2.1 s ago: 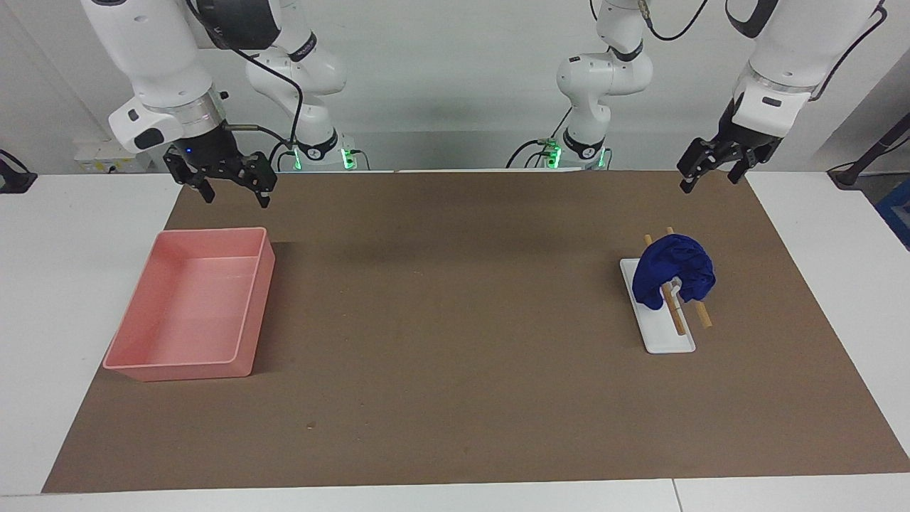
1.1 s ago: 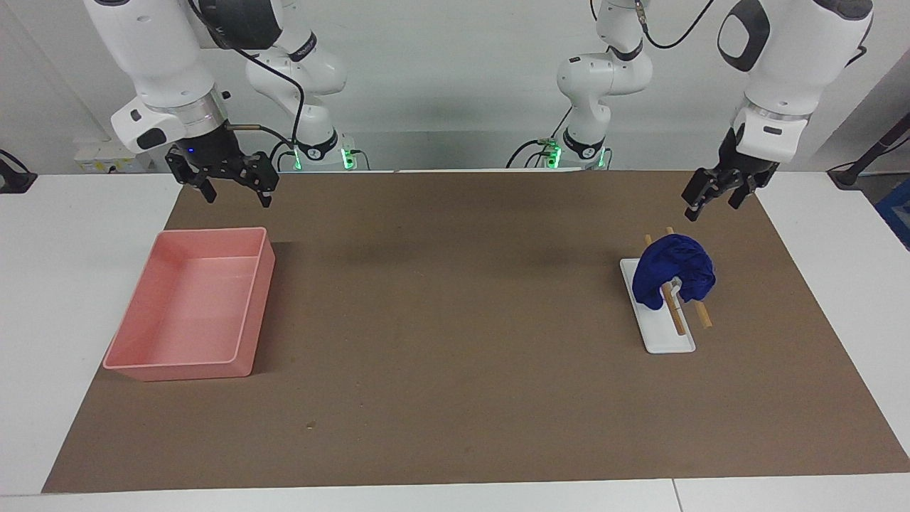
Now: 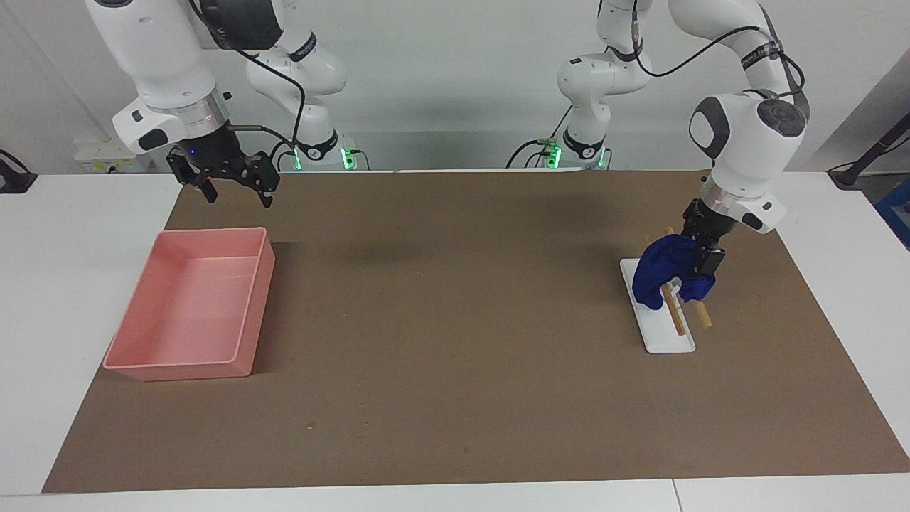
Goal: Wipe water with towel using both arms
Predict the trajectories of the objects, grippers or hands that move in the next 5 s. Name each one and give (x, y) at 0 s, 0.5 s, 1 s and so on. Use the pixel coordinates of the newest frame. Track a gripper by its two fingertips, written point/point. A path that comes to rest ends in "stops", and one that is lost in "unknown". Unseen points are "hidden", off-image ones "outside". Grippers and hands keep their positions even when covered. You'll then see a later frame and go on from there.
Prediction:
blue towel: (674, 269) (674, 270) (671, 273) (647, 272) (587, 255) (489, 213) (436, 190) (432, 186) (421, 188) (397, 201) (349, 269)
robot's left gripper: (694, 274)/(685, 241) (690, 272)/(683, 248) (685, 265)/(682, 257) (664, 266)/(660, 259) (554, 229)/(551, 222) (501, 200)/(497, 194) (435, 165)/(432, 159) (436, 164)/(432, 159) (437, 167)/(431, 159) (530, 206)/(497, 176) (609, 226)/(582, 193)
robot's right gripper: (215, 198)/(267, 203) (215, 198)/(267, 203) (226, 198)/(276, 204) (296, 186)/(337, 196) (382, 163)/(410, 179) (405, 157)/(423, 181) (424, 165)/(436, 192) (431, 173)/(438, 188) (425, 187)/(427, 190) (404, 202)/(404, 202) (343, 274)/(343, 274)

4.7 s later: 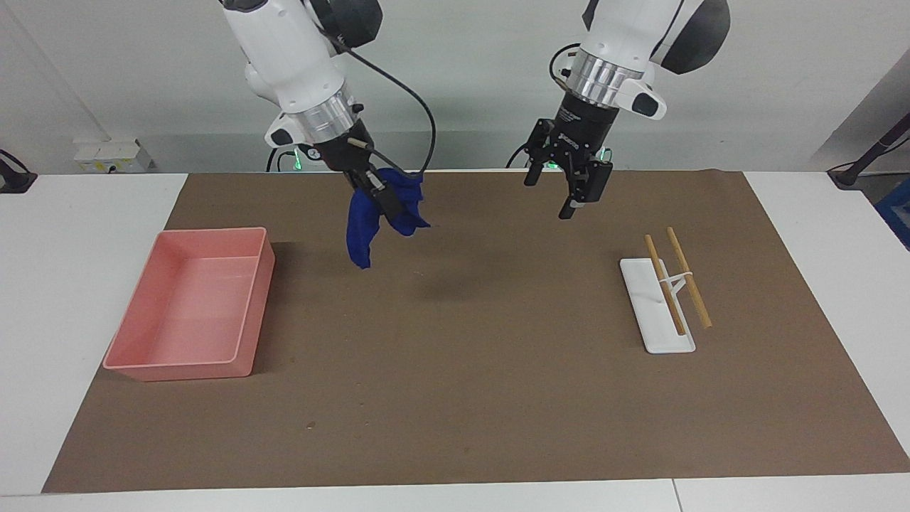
blue towel: (382, 212) (318, 323) (332, 387) (335, 366) (332, 332) (333, 285) (343, 258) (361, 229) (371, 216) (365, 216) (334, 223)
robot's left gripper: (572, 219)/(539, 187) (636, 229)/(616, 197) (685, 225)/(692, 200) (688, 218)/(722, 201) (667, 208)/(713, 198) (663, 209)/(708, 200) (666, 212)/(710, 203) (668, 209)/(713, 200) stops
robot's right gripper: (380, 227)/(380, 227) (325, 327)/(325, 327) (337, 387)/(337, 387) (338, 356)/(338, 356) (328, 308)/(328, 308) (329, 270)/(329, 270) (344, 240)/(344, 240) (362, 214)/(362, 214) (368, 198)/(368, 198) (356, 204)/(356, 204) (310, 226)/(310, 226)

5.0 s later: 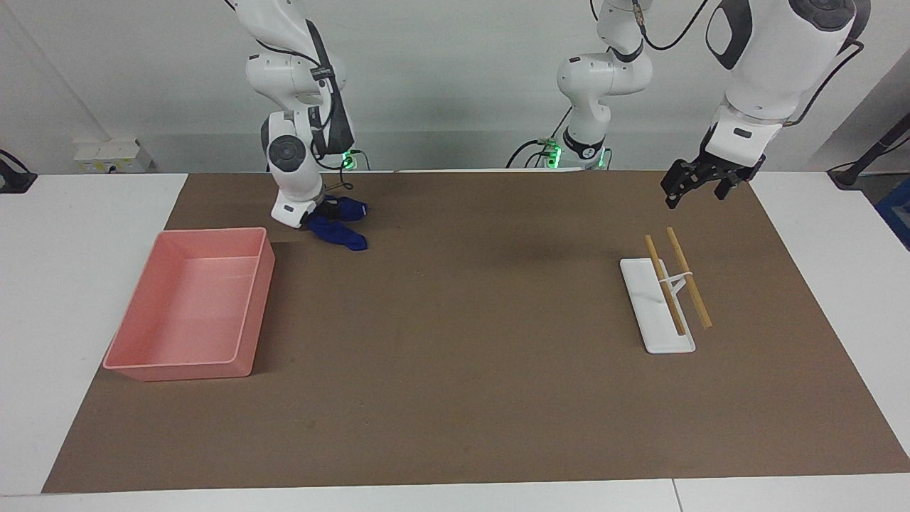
blue towel: (337, 223) (299, 221) (264, 188) (219, 233) (198, 274) (205, 288) (210, 294) stops
robot's right gripper: (313, 225)/(313, 225) (292, 219)/(292, 219) (253, 167)/(253, 167) (202, 219)/(202, 219) (195, 270)/(195, 270) (177, 276)/(203, 275) (178, 251)/(227, 253) (203, 200)/(258, 204) (193, 191)/(248, 195) (184, 172)/(238, 178) (197, 172)/(250, 178)

